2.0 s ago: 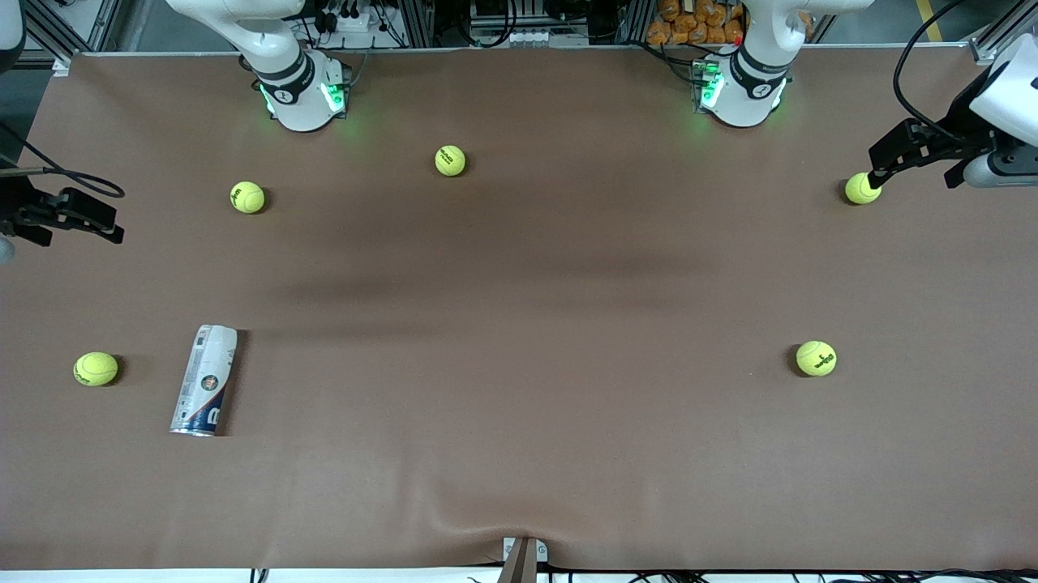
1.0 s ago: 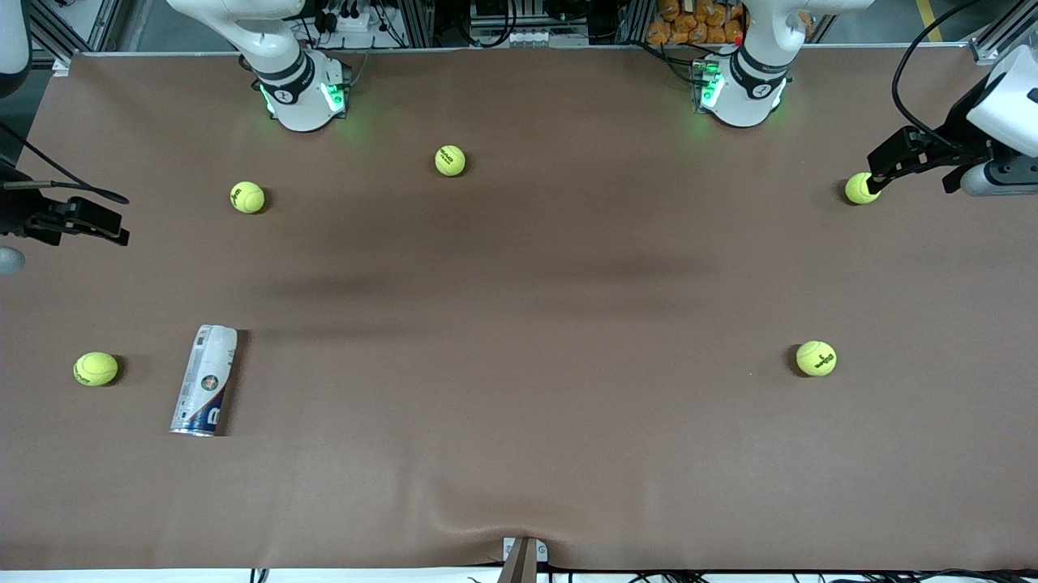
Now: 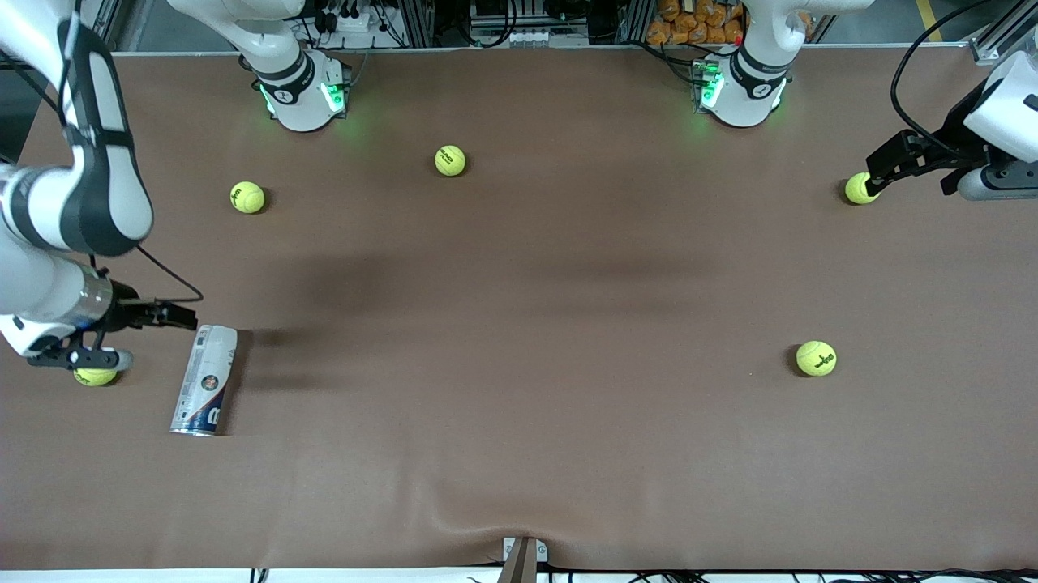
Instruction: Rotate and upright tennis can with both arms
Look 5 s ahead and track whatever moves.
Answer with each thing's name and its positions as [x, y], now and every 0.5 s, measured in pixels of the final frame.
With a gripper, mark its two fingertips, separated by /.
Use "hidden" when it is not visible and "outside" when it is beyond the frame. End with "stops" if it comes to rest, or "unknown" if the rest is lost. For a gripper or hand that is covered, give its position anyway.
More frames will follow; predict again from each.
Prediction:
white and blue tennis can: [204, 381] [204, 381] [201, 381] [203, 382] [246, 379] [427, 349] [466, 340] [505, 330] [525, 326] stops
robot's right gripper: [142, 323]/[192, 324] [165, 357]/[211, 358] [175, 383]/[219, 381] [190, 394]/[221, 392] [236, 397]/[263, 388] [411, 360]/[433, 339] [495, 360]/[502, 333] [536, 337]/[533, 304] [542, 341]/[538, 305] [531, 324]/[535, 285] [413, 373]/[437, 330]

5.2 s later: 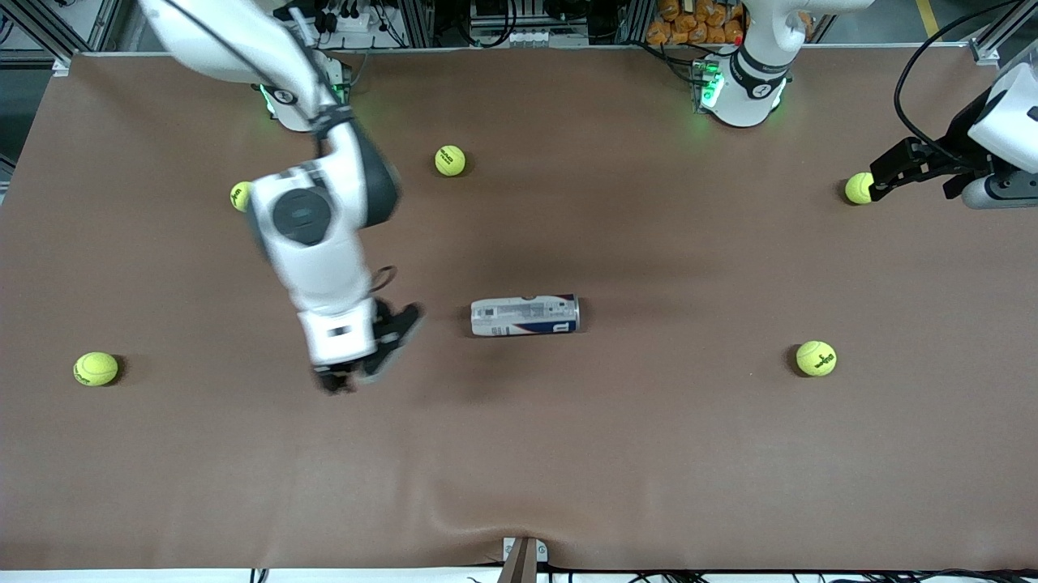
robot's left gripper: [875, 195]/[943, 192] [874, 196]/[943, 193] [874, 196]/[942, 193] [876, 196]/[944, 193] [871, 200]/[939, 197] [747, 283]/[797, 285] [645, 328]/[675, 320] [576, 332]/[597, 318] [564, 330]/[580, 316] [553, 325]/[557, 320] [550, 332]/[551, 331]
robot's right gripper: [350, 388]/[384, 346] [198, 362]/[254, 329] [115, 298]/[180, 282] [65, 235]/[128, 235] [49, 226]/[115, 226] [34, 224]/[102, 226] stops

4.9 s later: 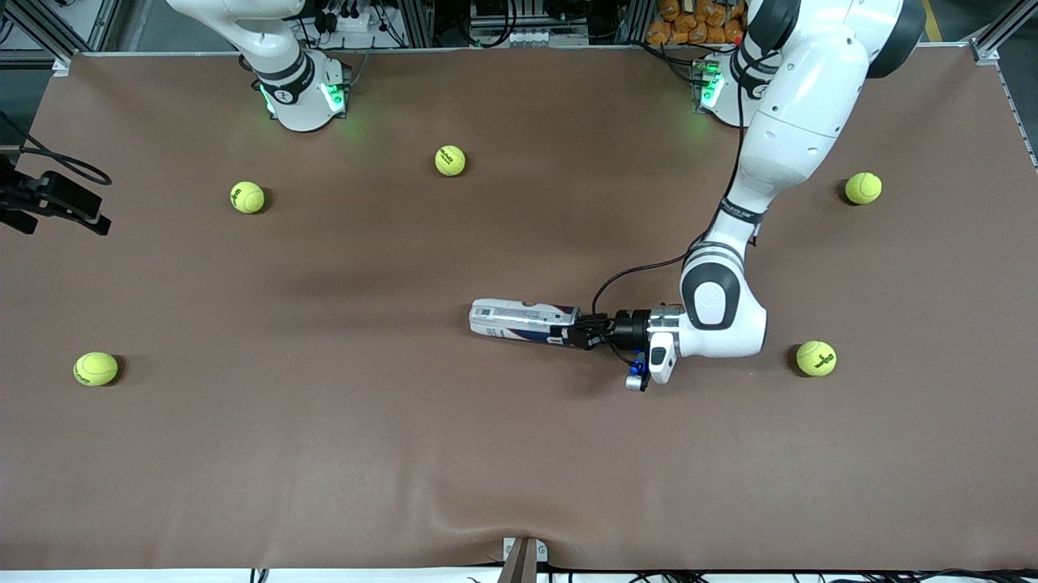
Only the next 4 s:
white and blue tennis can: [524, 322] [533, 325] [529, 311] [530, 302] [531, 293] [532, 284] stops
robot's left gripper: [549, 331]/[550, 330] [553, 336]/[554, 335] [534, 317]/[536, 316] [522, 296]/[525, 296] [511, 278]/[514, 278] [506, 275]/[512, 276] [490, 278]/[535, 280] [625, 281]/[690, 272] [817, 269]/[888, 261]

